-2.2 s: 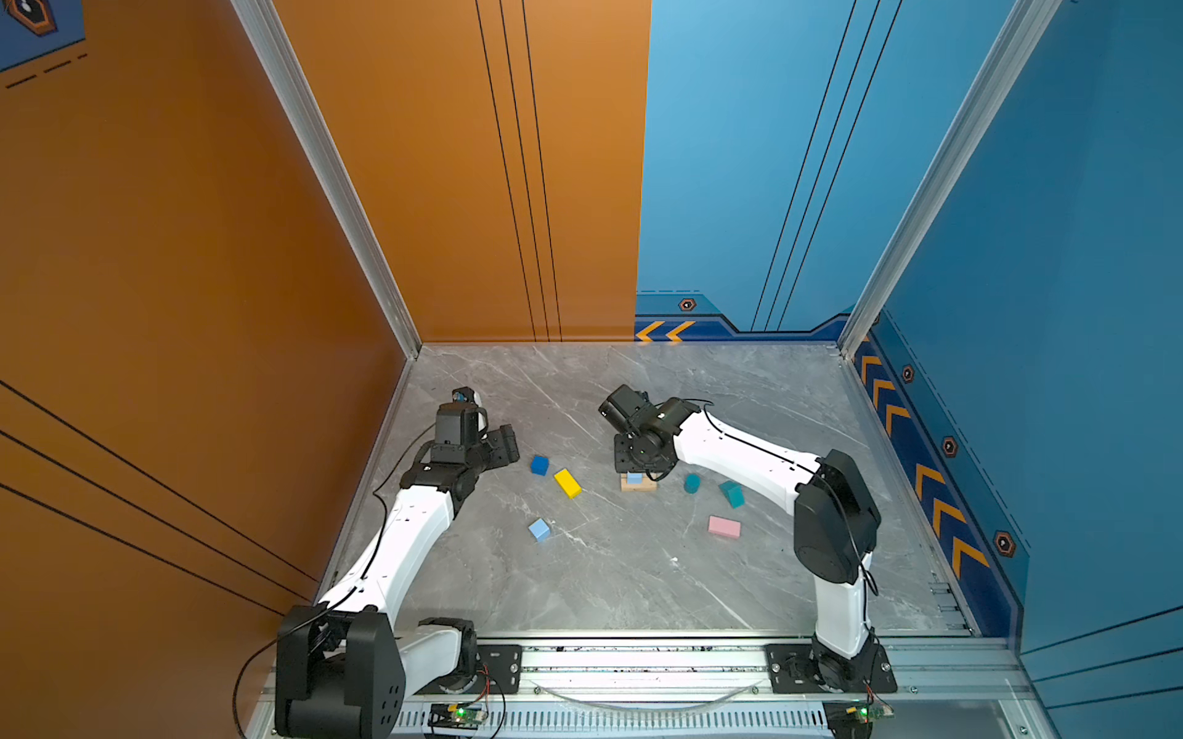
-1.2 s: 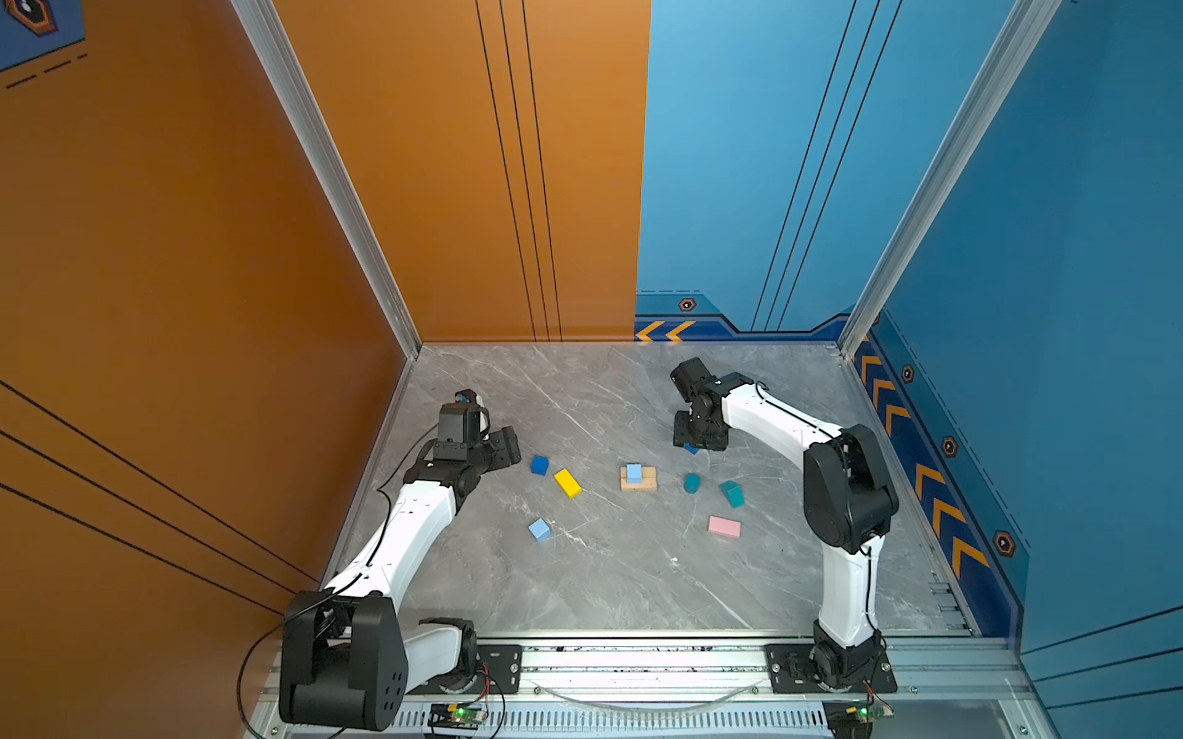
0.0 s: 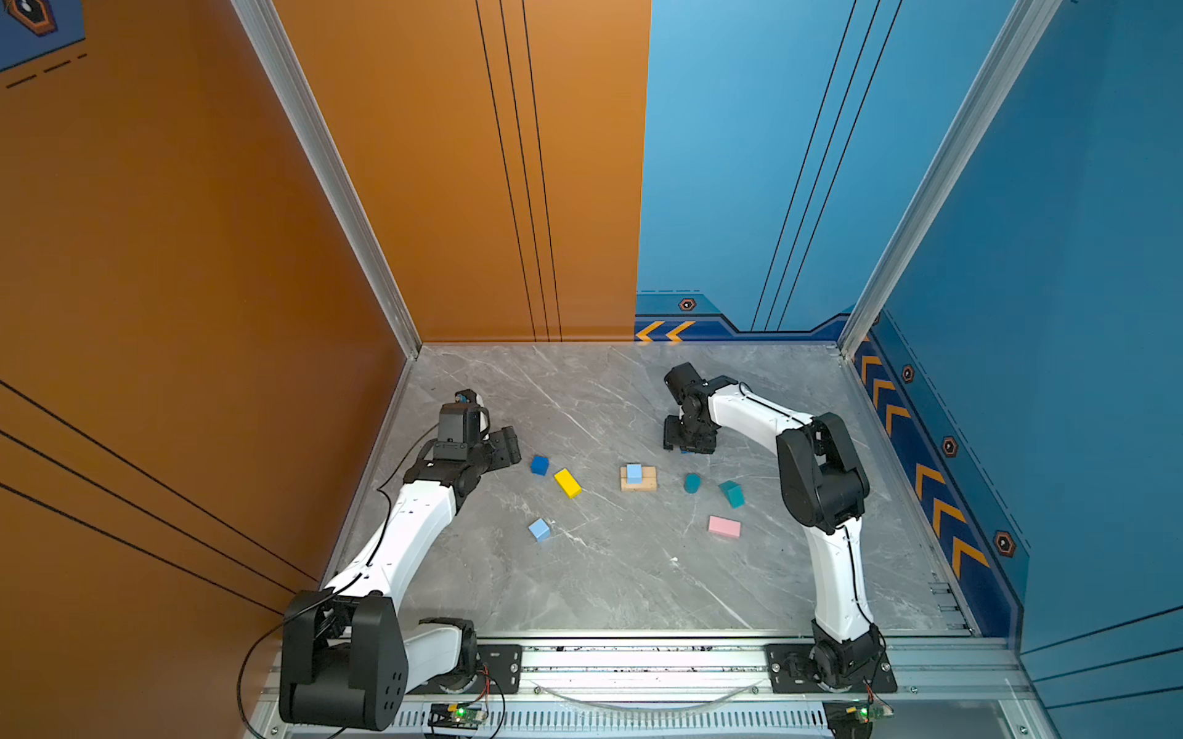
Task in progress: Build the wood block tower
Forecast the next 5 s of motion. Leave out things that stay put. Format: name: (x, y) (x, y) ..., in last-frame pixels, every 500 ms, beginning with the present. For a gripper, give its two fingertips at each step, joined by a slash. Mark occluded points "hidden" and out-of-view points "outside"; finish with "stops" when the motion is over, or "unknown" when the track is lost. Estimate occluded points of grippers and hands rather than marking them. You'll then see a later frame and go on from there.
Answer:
dark blue cube: hidden hidden (686, 447) (686, 447) (686, 447) (686, 447) (664, 449) (658, 463) (653, 477) stops
robot's right gripper: (668, 447)/(694, 450) (669, 444)/(695, 447) (673, 438)/(696, 440) (675, 437)/(695, 438) (677, 442)/(692, 443) (680, 442)/(692, 443) (657, 446)/(670, 445) (647, 461)/(660, 460) stops

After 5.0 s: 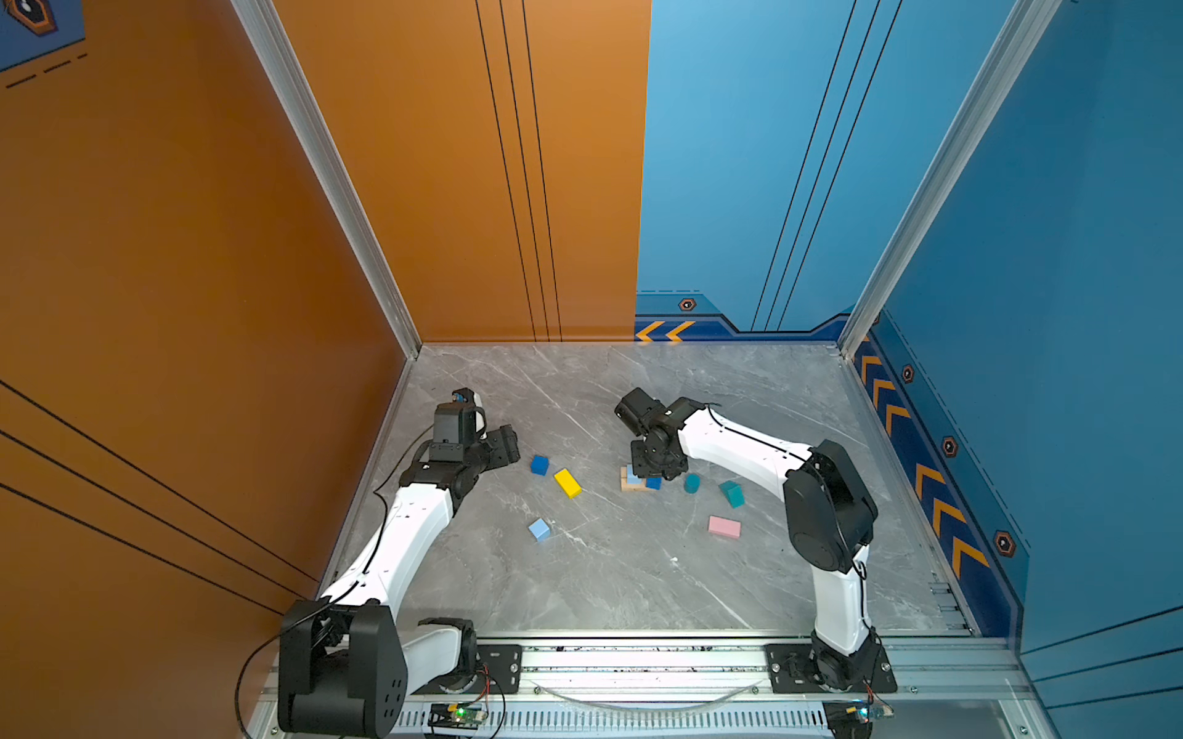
robot's left gripper: (480, 446)/(515, 437) (493, 444)/(517, 438) (552, 431)/(568, 430) (567, 427)/(582, 426) (567, 427)/(582, 426) (567, 428)/(582, 427) (567, 430)/(582, 429) (567, 429)/(582, 428) (567, 430)/(582, 429) (564, 425)/(580, 424) (549, 430)/(566, 429)
robot's right gripper: (645, 469)/(662, 468) (660, 475)/(675, 476) (659, 472)/(673, 477) (654, 473)/(666, 478) (652, 476)/(664, 482) (648, 476)/(660, 482) (645, 472)/(656, 478) (643, 469)/(654, 475) (643, 469)/(659, 476) (658, 465)/(687, 472) (695, 508)/(731, 516)

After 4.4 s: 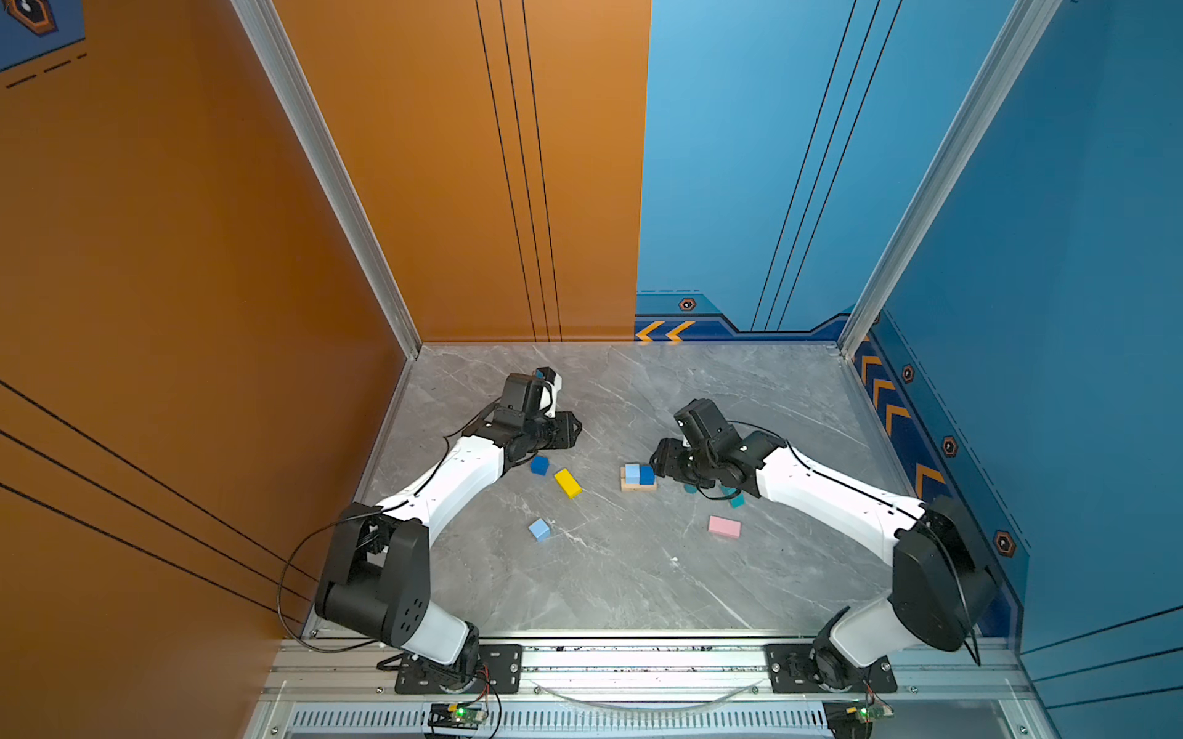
robot's left gripper: (566, 428)/(582, 427) (551, 430)/(567, 429) (545, 431)/(562, 429) (544, 431)/(561, 430) (543, 431)/(560, 429) (542, 431)/(560, 429) stops
robot's right gripper: (652, 462)/(678, 470) (690, 501)/(725, 509) (709, 520)/(746, 531) (704, 522)/(743, 534) (709, 522)/(747, 533) (708, 527)/(743, 537) (711, 528)/(738, 534) (690, 508)/(718, 511) (648, 476)/(675, 475) (630, 472)/(656, 470) (628, 472)/(654, 470)

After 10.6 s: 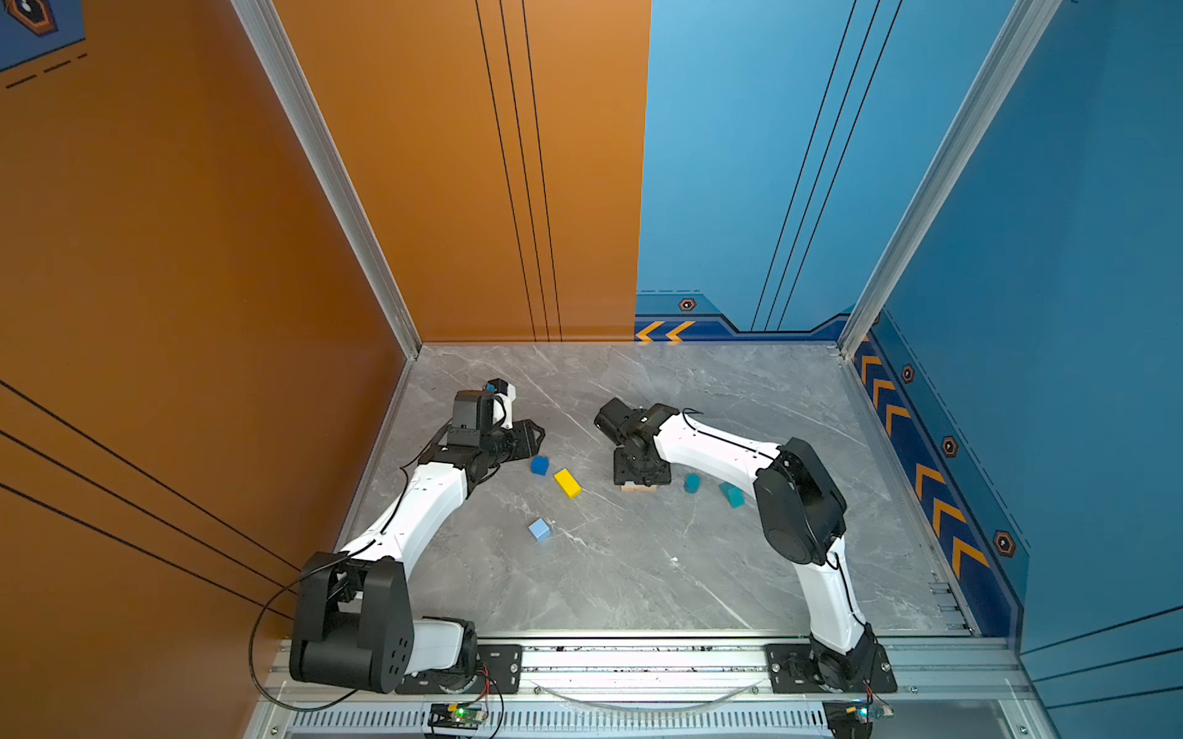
robot's left gripper: (527, 436)/(544, 433) (527, 436)/(543, 432) (526, 435)/(543, 432) (526, 440)/(543, 436) (532, 461)/(552, 460) (532, 468)/(555, 469) (526, 467)/(547, 468) (530, 468)/(546, 469) (531, 465)/(549, 465) (535, 464)/(547, 464) (546, 452)/(559, 452)
robot's right gripper: (625, 478)/(654, 478) (622, 478)/(657, 478) (617, 479)/(661, 478) (616, 457)/(663, 458) (634, 458)/(678, 459) (650, 460)/(691, 464) (656, 458)/(696, 464) (656, 459)/(695, 465) (656, 459)/(695, 465) (656, 459)/(695, 465) (666, 465)/(704, 473)

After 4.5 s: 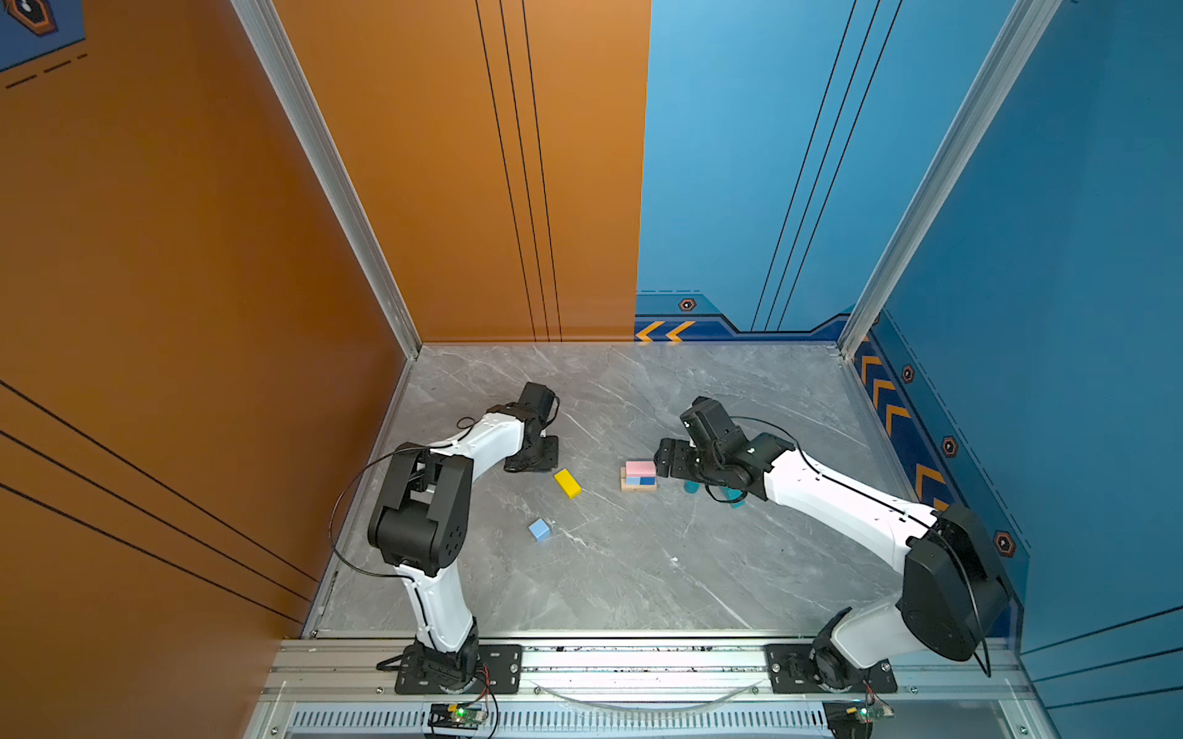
robot's left gripper: (535, 464)/(547, 464) (546, 452)/(559, 452) (588, 450)/(602, 450) (612, 464)/(626, 463) (626, 463)/(639, 462) stops
robot's right gripper: (656, 459)/(695, 465) (666, 465)/(704, 473) (684, 468)/(720, 479) (697, 468)/(732, 482) (704, 469)/(737, 484) stops

